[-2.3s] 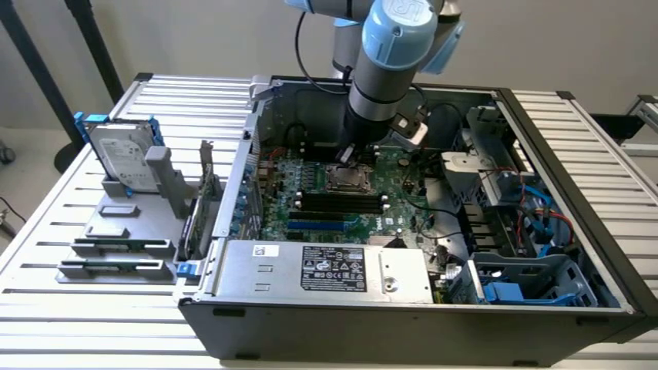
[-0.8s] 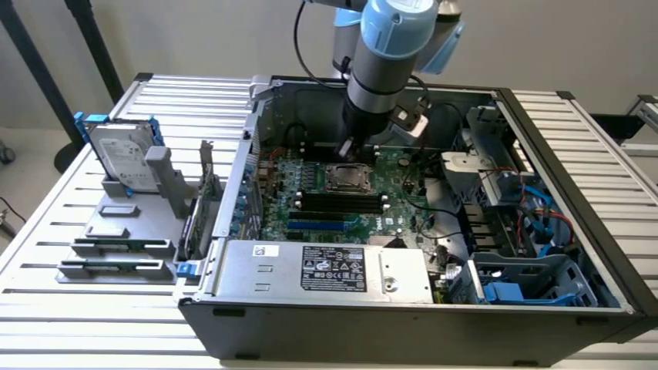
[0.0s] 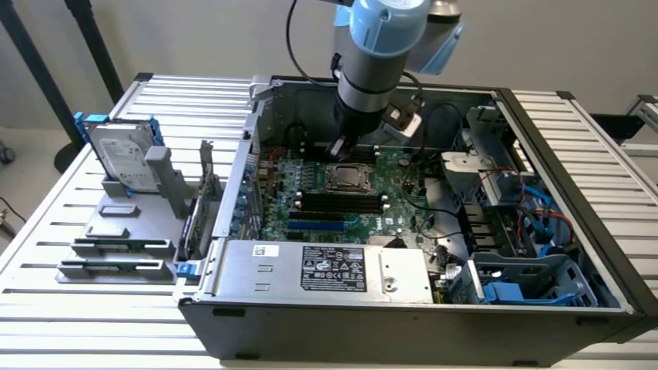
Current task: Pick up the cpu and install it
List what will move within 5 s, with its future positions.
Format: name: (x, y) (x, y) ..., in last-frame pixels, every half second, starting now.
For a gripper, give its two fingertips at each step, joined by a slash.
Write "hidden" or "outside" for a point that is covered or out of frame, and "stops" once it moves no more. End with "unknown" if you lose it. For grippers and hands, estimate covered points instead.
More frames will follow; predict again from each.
gripper: (346, 158)/(346, 158) (344, 159)/(344, 159) (343, 160)/(343, 159) (341, 163)/(341, 163) (340, 166)/(341, 166) (340, 169)/(340, 169) (339, 172)/(339, 172) (338, 174)/(338, 174) (335, 176)/(336, 175) (330, 177)/(331, 176) (329, 179)/(330, 179)

